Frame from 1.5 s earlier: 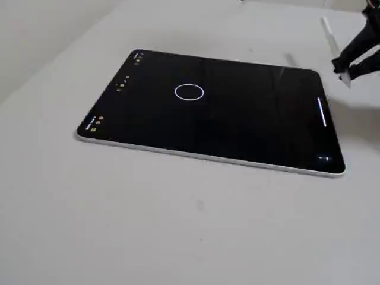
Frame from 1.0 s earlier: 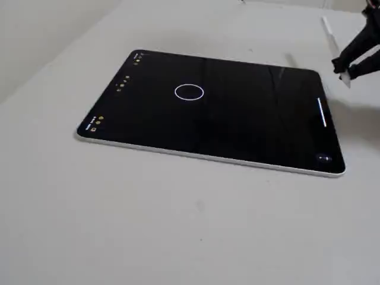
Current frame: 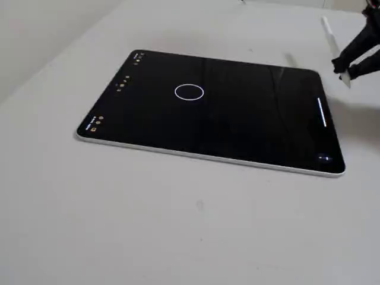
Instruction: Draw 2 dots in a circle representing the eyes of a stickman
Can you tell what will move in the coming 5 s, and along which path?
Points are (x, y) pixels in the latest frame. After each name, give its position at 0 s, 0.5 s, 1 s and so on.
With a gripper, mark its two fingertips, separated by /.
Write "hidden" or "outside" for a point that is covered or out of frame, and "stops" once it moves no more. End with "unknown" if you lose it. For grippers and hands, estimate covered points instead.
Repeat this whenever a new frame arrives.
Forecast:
white stylus pen: (336, 52) (307, 37) (279, 22) (250, 7) (215, 18) (180, 30) (172, 39) (172, 45) (173, 47) (173, 43) (174, 38)
black robot gripper: (336, 66)/(346, 77) (306, 48)/(314, 54) (276, 31)/(282, 31) (246, 14)/(250, 8) (212, 32)/(217, 25) (178, 50)/(185, 42) (174, 63)/(179, 54) (175, 72)/(181, 61) (176, 74)/(181, 64) (175, 69)/(181, 59) (174, 62)/(181, 52)

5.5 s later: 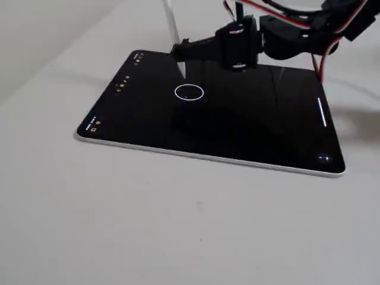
white stylus pen: (174, 32) (174, 39) (175, 43) (174, 43) (182, 27) (192, 2) hidden (331, 28) (334, 53) stops
black robot gripper: (173, 55)/(180, 46) (177, 64)/(183, 54) (179, 69)/(185, 59) (178, 69)/(185, 59) (183, 41)/(189, 35) (191, 1)/(195, 0) outside (332, 40)/(340, 52) (333, 64)/(341, 75) stops

